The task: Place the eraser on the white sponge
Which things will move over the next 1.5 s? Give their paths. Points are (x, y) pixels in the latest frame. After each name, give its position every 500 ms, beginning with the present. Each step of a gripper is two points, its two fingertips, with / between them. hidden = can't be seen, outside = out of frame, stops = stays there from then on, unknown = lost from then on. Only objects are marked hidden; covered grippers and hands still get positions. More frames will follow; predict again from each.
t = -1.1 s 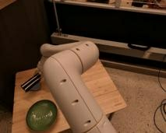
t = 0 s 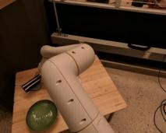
robot's right gripper: (39, 80)/(41, 81) (39, 80)/(41, 81) (39, 80)/(41, 82) (37, 79)/(43, 84)

